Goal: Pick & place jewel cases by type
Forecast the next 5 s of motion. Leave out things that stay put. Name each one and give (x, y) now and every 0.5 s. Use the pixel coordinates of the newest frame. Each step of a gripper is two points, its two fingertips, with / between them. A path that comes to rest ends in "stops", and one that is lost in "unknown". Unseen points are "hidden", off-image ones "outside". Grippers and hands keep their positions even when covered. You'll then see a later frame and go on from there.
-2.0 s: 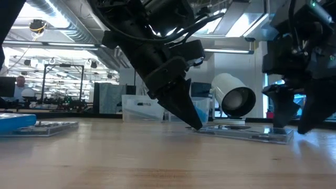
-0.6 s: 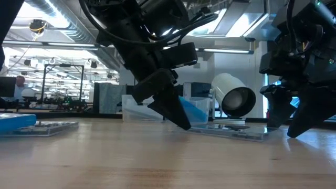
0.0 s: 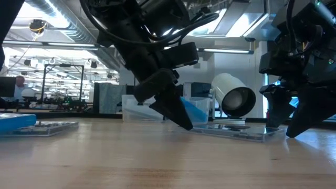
clear jewel case with dark insert: (234, 131) (233, 131) (232, 131) (231, 131) (229, 131) (231, 131) (234, 131) (235, 131) (236, 127) (237, 120) (238, 111)
robot's left gripper: (189, 124)/(189, 128) (184, 124)/(184, 133) (174, 132)/(181, 133) (177, 131)/(180, 135) (176, 133)/(176, 136) (185, 133)/(182, 139) (191, 131)/(188, 133) (193, 125)/(189, 128) (194, 118)/(189, 126) (197, 103)/(193, 110) (211, 74)/(209, 80)
robot's right gripper: (286, 139)/(267, 133) (286, 139)/(267, 133) (286, 138)/(266, 132) (285, 138)/(265, 132) (279, 135)/(261, 129) stops

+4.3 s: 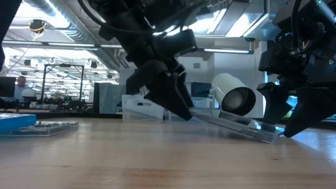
clear jewel case with dark insert: (236, 124) (237, 115) (239, 106) (240, 97) (243, 96) (250, 97) (253, 97) (252, 94) (242, 84) (203, 66) (152, 64)
robot's left gripper: (195, 109)/(191, 115) (207, 80)/(205, 85) (215, 71)/(210, 83) (224, 58)/(218, 75) (230, 56)/(219, 74) (228, 59)/(223, 67) (222, 67)/(219, 71) (221, 67)/(219, 69) (217, 58)/(216, 61) (186, 39)/(185, 40) (146, 44)/(146, 45)
robot's right gripper: (279, 135)/(260, 129) (279, 135)/(260, 128) (274, 133)/(255, 125) (274, 132)/(254, 124) (276, 134)/(255, 125) (276, 133)/(255, 125) (275, 133)/(255, 125) (275, 132)/(255, 125) (262, 100)/(252, 95) (254, 77)/(250, 73) (252, 70)/(251, 67)

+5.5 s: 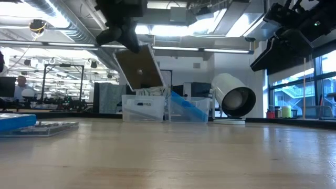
clear jewel case with dark insert: (140, 69) (140, 83) (140, 97) (141, 106) (142, 107) (143, 107) stops
robot's left gripper: (138, 51)/(137, 52) (136, 68)/(135, 69) (144, 93)/(143, 95) (148, 94)/(147, 97) (156, 87)/(151, 97) (157, 64)/(155, 72) (145, 57)/(145, 54) (86, 83)/(94, 77) (16, 86)/(34, 84) outside outside
robot's right gripper: (252, 70)/(251, 67) (249, 71)/(250, 68) (248, 73)/(250, 70) (249, 73)/(250, 70) (249, 74)/(250, 71) (249, 73)/(250, 71) (251, 79)/(250, 76) (230, 76)/(229, 72) (224, 83)/(213, 82) (227, 83)/(214, 84) (227, 83)/(213, 83)

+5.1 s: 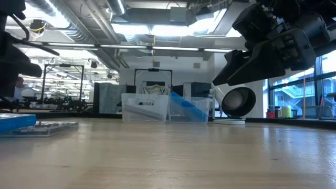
clear jewel case with dark insert: (32, 128) (33, 128) (51, 129) (74, 130) (81, 130) (84, 130) (87, 130) (88, 130) (88, 130) (89, 130) (91, 130)
blue plastic case: (9, 122) (10, 122) (16, 123) (17, 125) (16, 125) (17, 125) (18, 125) stops
robot's left gripper: outside outside (8, 122)/(33, 121) (51, 128)/(71, 125) (63, 129)/(83, 125) (86, 126)/(103, 121) (91, 125)/(104, 123) (104, 110)/(116, 108) (116, 100)/(127, 97) stops
robot's right gripper: (227, 83)/(213, 83) (227, 83)/(213, 83) (227, 83)/(213, 83) (226, 82)/(212, 82) (225, 80)/(212, 80) (212, 64)/(197, 69) (156, 93)/(149, 92) (123, 105)/(124, 101) (125, 108)/(128, 106) (124, 119)/(128, 116) (129, 131)/(133, 126)

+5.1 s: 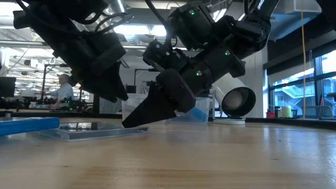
clear jewel case with dark insert: (91, 130) (101, 129) (106, 129) (131, 129) (131, 129) (136, 129) (138, 129) stops
blue plastic case: (20, 125) (20, 131) stops
robot's left gripper: (117, 101)/(126, 100) (104, 114)/(109, 111) (80, 114)/(73, 109) (69, 113)/(65, 112) (80, 108)/(77, 108) (84, 124)/(82, 130) (89, 128)/(84, 135) (89, 127)/(81, 136) (76, 132)/(66, 136) (84, 130)/(76, 134) (93, 137)/(87, 143)
robot's right gripper: (131, 132)/(134, 127) (148, 139)/(149, 131) (155, 141)/(153, 132) (180, 109)/(177, 103) (193, 120)/(186, 115) (193, 120)/(186, 118) (197, 124)/(189, 121) (199, 126)/(191, 123) (201, 126)/(192, 124) (196, 135)/(186, 132) (192, 134)/(182, 131)

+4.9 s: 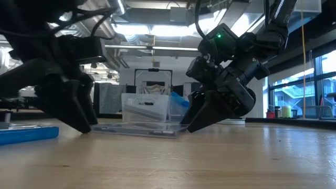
clear jewel case with dark insert: (140, 129) (143, 129) (144, 124) (146, 111) (149, 106) (153, 103) (156, 98) (158, 93) (158, 81) (152, 53) (142, 62)
robot's left gripper: (91, 134)/(83, 141) (104, 129)/(99, 136) (111, 118)/(102, 127) (121, 99)/(116, 111) (126, 86)/(123, 99) (131, 88)/(126, 98) (128, 94)/(127, 96) (133, 89)/(132, 90) (133, 81)/(133, 82) (135, 45)/(135, 46) (124, 54)/(124, 54)
robot's right gripper: (192, 134)/(182, 131) (191, 133)/(182, 131) (191, 133)/(182, 131) (191, 133)/(181, 131) (190, 133)/(181, 130) (191, 133)/(181, 130) (191, 134)/(181, 131) (190, 119)/(182, 117) (216, 101)/(213, 98) (232, 87)/(234, 84) (233, 92)/(234, 88)

